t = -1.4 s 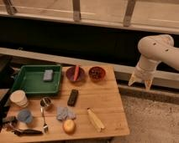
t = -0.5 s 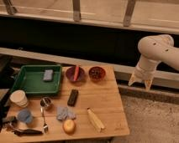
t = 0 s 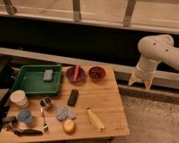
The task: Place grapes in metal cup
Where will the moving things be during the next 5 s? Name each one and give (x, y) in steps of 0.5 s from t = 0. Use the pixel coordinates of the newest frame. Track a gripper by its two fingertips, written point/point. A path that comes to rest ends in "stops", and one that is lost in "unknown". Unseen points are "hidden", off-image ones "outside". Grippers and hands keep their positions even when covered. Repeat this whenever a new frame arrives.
robot's right gripper: (131, 83)/(151, 89) (131, 83)/(151, 89) (130, 82)/(150, 88) (114, 73)/(133, 75) (113, 72)/(132, 74) (107, 68)/(124, 69) (101, 63)/(116, 64) (101, 63)/(116, 64) (97, 65)/(111, 65) (93, 64)/(106, 65) (90, 67)/(102, 68)

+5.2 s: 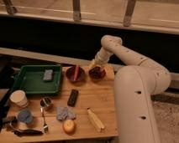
bunch of dark red grapes: (96, 73) (96, 73) (96, 73) (96, 73) (96, 73) (94, 71) (87, 71) (81, 76) (81, 75) (67, 79) (53, 84)
robot's right gripper: (90, 68)/(102, 69) (91, 68)/(103, 71) (92, 71)/(100, 73) (96, 72)/(97, 72) (96, 70)/(97, 70) (96, 63)/(97, 63) (89, 62)/(90, 62) (81, 66)/(82, 66) (81, 66)/(82, 66) (70, 69)/(71, 68) (51, 74)/(52, 74)

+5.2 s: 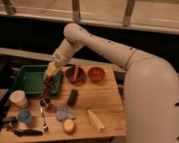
bunch of dark red grapes: (49, 86) (50, 84) (44, 87) (39, 89) (37, 91) (38, 93) (39, 96) (41, 97) (42, 98) (43, 99) (43, 100)
robot's right gripper: (51, 74)/(52, 74) (51, 75)/(52, 74) (43, 78)/(44, 77) (37, 81)/(38, 81) (36, 84)/(37, 84) (36, 86)/(37, 86) (37, 87)/(38, 86) (39, 87)/(40, 87) (40, 89)/(41, 88) (40, 92)/(43, 91) (39, 93)/(44, 91)

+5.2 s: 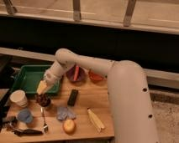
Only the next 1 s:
robot's right gripper: (41, 92)/(43, 92) (39, 93)/(45, 91) (35, 94)/(48, 89)

